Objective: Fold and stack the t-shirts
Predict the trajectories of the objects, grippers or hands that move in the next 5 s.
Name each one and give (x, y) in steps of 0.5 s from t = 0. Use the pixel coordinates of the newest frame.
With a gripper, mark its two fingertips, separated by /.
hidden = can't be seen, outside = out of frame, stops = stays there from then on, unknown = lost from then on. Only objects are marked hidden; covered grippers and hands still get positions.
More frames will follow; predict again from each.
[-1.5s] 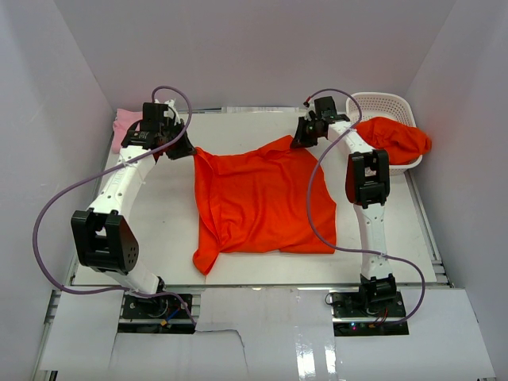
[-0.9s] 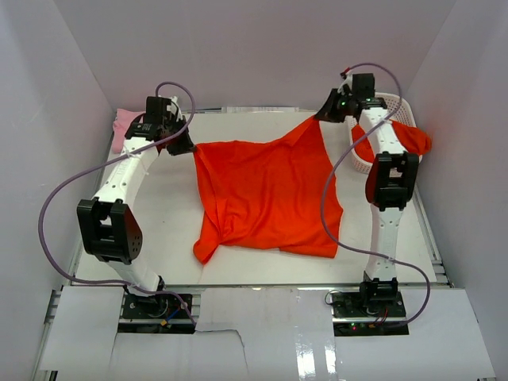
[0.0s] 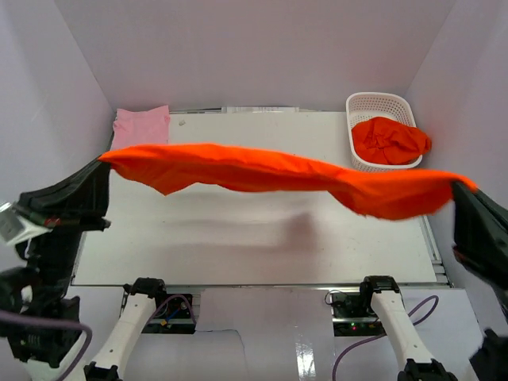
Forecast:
orange t-shirt: (292, 176) (283, 201) (274, 225) (268, 237) (267, 223) (266, 209) (265, 196) (276, 146) (271, 205) (269, 235) (270, 227)
robot's left gripper: (108, 150)/(108, 150) (116, 153)/(116, 153) (177, 180)/(177, 180) (191, 154)/(191, 154) (199, 137)/(199, 137) (199, 134)/(199, 134) (195, 127)/(195, 127) (123, 111)/(123, 111) (117, 138)/(117, 138) (129, 166)/(129, 166) (163, 154)/(163, 154)
robot's right gripper: (461, 168)/(461, 168) (486, 177)/(486, 177) (345, 172)/(345, 172) (326, 138)/(326, 138) (322, 121)/(322, 121) (323, 122)/(323, 122) (326, 117)/(326, 117) (413, 103)/(413, 103) (422, 137)/(422, 137) (383, 160)/(383, 160) (358, 141)/(358, 141)

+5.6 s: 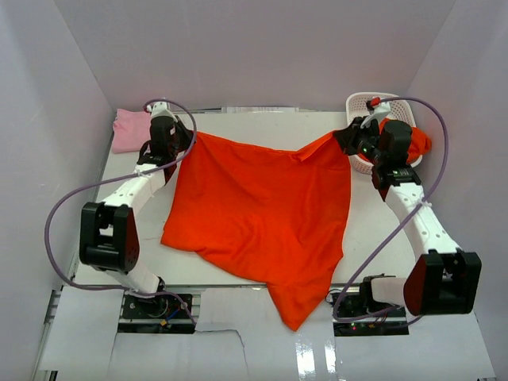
orange t-shirt: (265, 214) (262, 204) (261, 200) (262, 199) (261, 204) (260, 208) (253, 202) (251, 203) (251, 206) (251, 209) (251, 212)
robot's left gripper: (191, 133)/(191, 133) (204, 133)/(204, 133) (206, 131)/(206, 131) (204, 125)/(204, 125) (203, 136)/(203, 136) (198, 137)/(198, 137) (200, 116)/(200, 116) (200, 134)/(200, 134) (198, 141)/(198, 141) (196, 143)/(196, 143) (194, 151)/(194, 151)
robot's right gripper: (335, 133)/(335, 133) (326, 125)/(326, 125) (325, 127)/(325, 127) (333, 126)/(333, 126) (323, 159)/(323, 159) (322, 168)/(322, 168) (319, 181)/(319, 181) (315, 188)/(315, 188) (312, 193)/(312, 193) (311, 206)/(311, 206) (313, 222)/(313, 222)

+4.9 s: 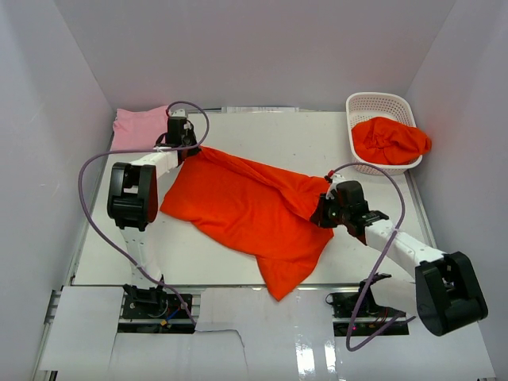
orange t-shirt: (251, 211) (256, 204) (264, 192) (266, 191) (265, 198) (265, 199) (264, 198) (264, 196) (263, 190) (263, 188) (261, 186)
robot's left gripper: (196, 148)/(196, 148) (188, 155)/(188, 155) (185, 176)/(185, 176) (185, 171)/(185, 171) (186, 174)/(186, 174) (186, 167)/(186, 167) (186, 155)/(186, 155) (181, 154)/(181, 154) (180, 144)/(180, 144) (181, 144)/(181, 144) (179, 137)/(179, 137)
robot's right gripper: (311, 219)/(311, 219) (310, 210)/(310, 210) (319, 183)/(319, 183) (318, 178)/(318, 178) (319, 195)/(319, 195) (320, 183)/(320, 183) (319, 158)/(319, 158) (317, 136)/(317, 136) (317, 122)/(317, 122) (317, 116)/(317, 116) (316, 116)/(316, 116)

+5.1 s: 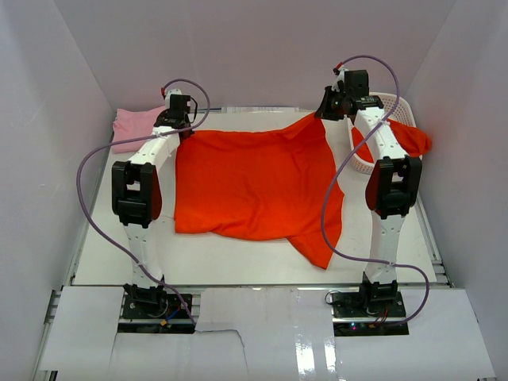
orange t-shirt: (261, 186) (261, 186) (261, 187) (262, 187) (262, 187) (262, 189) (262, 192) (262, 195) (262, 197) (263, 198) (265, 200)
robot's left gripper: (179, 133)/(179, 133) (180, 132)/(180, 132) (180, 139)/(180, 139) (177, 142)/(177, 142) (175, 142)/(175, 142) (175, 145)/(175, 145) (176, 151)/(176, 151) (175, 152)/(175, 152) (174, 159)/(174, 159) (175, 168)/(175, 168) (174, 174)/(180, 173)
robot's right gripper: (316, 116)/(316, 116) (315, 116)/(315, 116) (314, 123)/(314, 123) (316, 121)/(316, 121) (322, 125)/(322, 125) (324, 127)/(324, 127) (325, 135)/(325, 135) (325, 148)/(325, 148) (325, 161)/(325, 161) (326, 168)/(326, 168) (329, 174)/(329, 174)

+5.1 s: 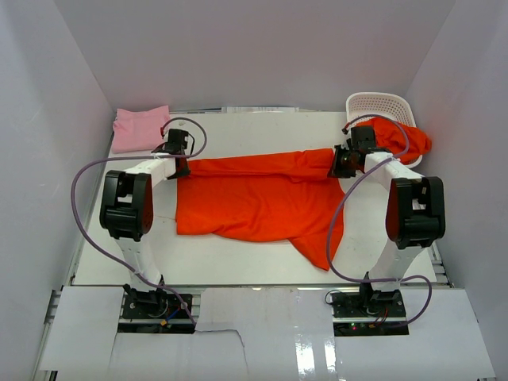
orange t-shirt: (266, 200) (266, 200) (266, 200) (266, 200) (266, 200) (266, 197) (265, 191) stops
robot's left gripper: (174, 176)/(181, 174) (168, 171)/(180, 168) (168, 162)/(182, 158) (174, 164)/(188, 160) (180, 165)/(187, 163) (182, 163)/(182, 163) (183, 156)/(183, 156) (178, 156)/(186, 154) (168, 138)/(178, 135) (214, 129)/(224, 127) (238, 142)/(247, 138)
robot's right gripper: (329, 175)/(329, 175) (323, 165)/(339, 168) (318, 151)/(334, 155) (316, 154)/(329, 157) (324, 157)/(324, 157) (325, 156)/(325, 156) (325, 147)/(325, 147) (320, 144)/(330, 146) (325, 133)/(337, 135) (288, 168)/(298, 162) (291, 173)/(300, 166)

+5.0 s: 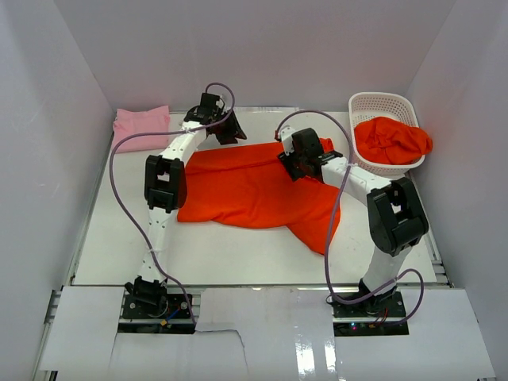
robot's left gripper: (238, 142)/(247, 138) (271, 145)/(277, 139) (277, 155)/(281, 147) (276, 161)/(279, 154) stops
robot's right gripper: (291, 173)/(300, 166) (292, 172)/(299, 165) (292, 168)/(299, 161) (291, 170)/(299, 162) (290, 171)/(297, 163) (290, 165)/(295, 160) (284, 158)/(290, 152) (280, 165)/(290, 159) (297, 173)/(309, 170) (302, 175)/(314, 173) (306, 180)/(309, 180)

